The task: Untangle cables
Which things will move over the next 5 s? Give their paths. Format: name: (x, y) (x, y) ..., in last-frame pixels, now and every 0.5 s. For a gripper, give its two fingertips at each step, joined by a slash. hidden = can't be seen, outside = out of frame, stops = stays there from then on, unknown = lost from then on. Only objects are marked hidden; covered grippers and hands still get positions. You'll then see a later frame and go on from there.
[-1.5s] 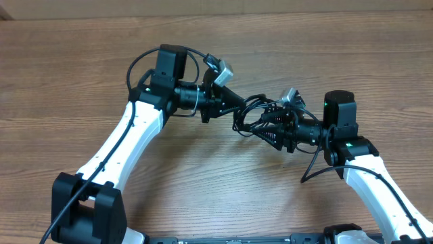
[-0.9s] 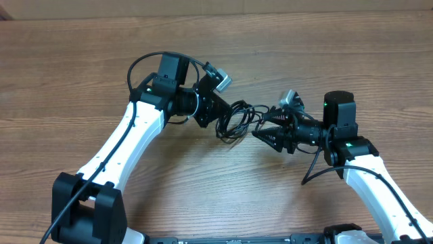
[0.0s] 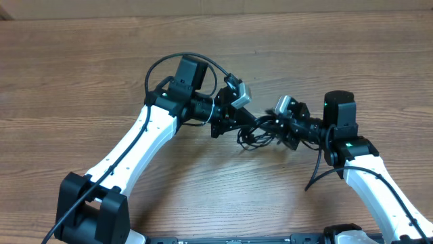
tangled black cables: (258, 131) (259, 124) (260, 117) (261, 113) (261, 112) (261, 111) (262, 110) (260, 111) stops
robot's left gripper: (255, 122)/(255, 122) (247, 110)/(252, 122) (235, 104)/(252, 125) (239, 110)/(246, 118) (238, 109)/(245, 117) (238, 107)/(246, 117) (241, 106)/(245, 109) (241, 104)/(246, 110) (243, 105)/(245, 107) stops
robot's right gripper: (261, 124)/(264, 116) (263, 119)/(263, 118) (263, 105)/(263, 105) (264, 102)/(264, 102) (267, 102)/(268, 102) (268, 101)/(268, 101) (268, 101)/(268, 101) (267, 102)/(267, 102) (267, 103)/(267, 103) (255, 112)/(275, 96) (258, 111)/(273, 97)

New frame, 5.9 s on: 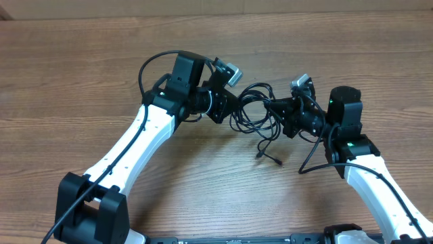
tangled black cables: (256, 115) (251, 113) (243, 108) (229, 102) (220, 102) (221, 102) (241, 111) (252, 112) (258, 115) stops
robot's left gripper: (240, 103)/(240, 103) (231, 101)/(231, 101) (224, 103)/(224, 103) (205, 100)/(205, 100) (202, 100)/(202, 100) (203, 99)/(203, 99) (229, 107)/(229, 107) (243, 109)/(243, 109) (249, 112)/(249, 112) stops
robot's right gripper: (267, 104)/(267, 104) (262, 103)/(262, 103) (260, 100)/(260, 100) (260, 97)/(260, 97) (259, 101)/(265, 94) (256, 107)/(268, 93) (257, 114)/(266, 100) (258, 117)/(264, 104) (260, 112)/(262, 109) stops

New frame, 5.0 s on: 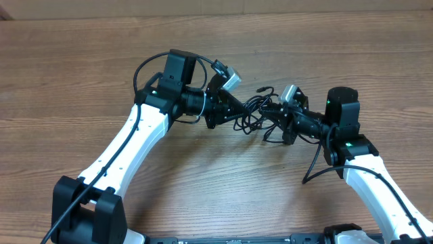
tangled black cables: (258, 115) (254, 113) (253, 114) (253, 116) (253, 117) (254, 116) (254, 116) (252, 120) (248, 121) (241, 120) (234, 118)
robot's left gripper: (248, 112)/(248, 112) (244, 109)/(244, 109) (242, 110)/(242, 110) (249, 111)/(249, 111) (245, 107)/(245, 107) (241, 102)/(241, 102) (250, 107)/(250, 107) (252, 107)/(252, 107) (243, 95)/(243, 95) (231, 89)/(231, 89) (228, 87)/(228, 87)
robot's right gripper: (261, 110)/(261, 110) (258, 124)/(266, 108) (258, 118)/(267, 99) (260, 114)/(268, 101) (264, 111)/(266, 108) (261, 120)/(268, 107) (262, 114)/(268, 103) (265, 108)/(265, 108) (264, 117)/(265, 117) (262, 123)/(262, 123) (263, 128)/(264, 127)

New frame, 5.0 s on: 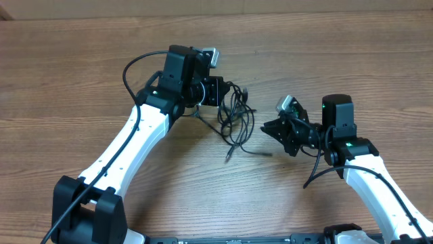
tangled black cables: (234, 118) (237, 117) (240, 115) (242, 114) (241, 117) (239, 121) (241, 124) (248, 122) (248, 121) (248, 116) (256, 121)
robot's left gripper: (228, 87)/(228, 87) (228, 86)/(228, 86) (239, 91)/(239, 91) (234, 92)/(234, 92) (231, 98)/(231, 98) (231, 98)/(231, 98) (230, 94)/(230, 94) (213, 95)/(213, 95) (209, 99)/(209, 100) (201, 98)/(220, 102) (223, 89)/(233, 103)
robot's right gripper: (263, 128)/(264, 127) (263, 137)/(267, 129) (257, 141)/(272, 114) (255, 119)/(274, 94) (253, 111)/(270, 81) (256, 110)/(256, 110) (258, 115)/(258, 115) (272, 110)/(272, 110) (273, 110)/(273, 109) (269, 103)/(269, 103) (263, 96)/(263, 96)

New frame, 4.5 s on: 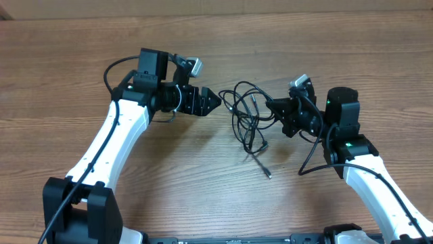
tangled black cables: (248, 116) (256, 121) (251, 125) (248, 128) (240, 129) (225, 109) (223, 95) (235, 93) (241, 85) (235, 71) (227, 80)
robot's left gripper: (201, 98)/(220, 102) (223, 89)/(233, 103) (232, 91)/(238, 111) (249, 110)/(249, 110) (244, 105)/(244, 105) (220, 86)/(220, 86) (222, 68)/(222, 68) (237, 67)/(237, 67) (246, 57)/(246, 57) (222, 42)/(222, 42) (215, 43)/(215, 44)
robot's right gripper: (269, 103)/(269, 103) (263, 96)/(263, 96) (258, 100)/(258, 100) (257, 100)/(257, 100) (258, 100)/(265, 90) (255, 102)/(275, 84) (253, 114)/(269, 98) (251, 118)/(265, 102) (239, 127)/(254, 112) (255, 119)/(256, 118) (241, 119)/(261, 104)

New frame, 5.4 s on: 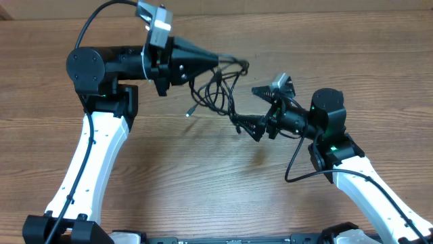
tangled black cables: (221, 87) (223, 92) (225, 96) (233, 98) (241, 100) (249, 102) (252, 99) (242, 98) (235, 99) (233, 110) (236, 113)
robot's left gripper: (217, 62)/(217, 62) (226, 78)/(226, 78) (230, 80)/(230, 80) (230, 77)/(230, 77) (230, 75)/(230, 76) (224, 70)/(224, 70) (206, 60)/(206, 60) (203, 44)/(201, 78) (207, 47)/(205, 82) (210, 50)/(207, 84) (210, 56)/(207, 86)
robot's right gripper: (235, 116)/(252, 91) (235, 105)/(254, 76) (236, 105)/(255, 79) (233, 119)/(250, 97) (246, 116)/(246, 116) (281, 110)/(281, 110) (291, 107)/(291, 107) (281, 99)/(281, 99) (266, 77)/(266, 77) (261, 80)/(261, 80) (264, 79)/(264, 79)

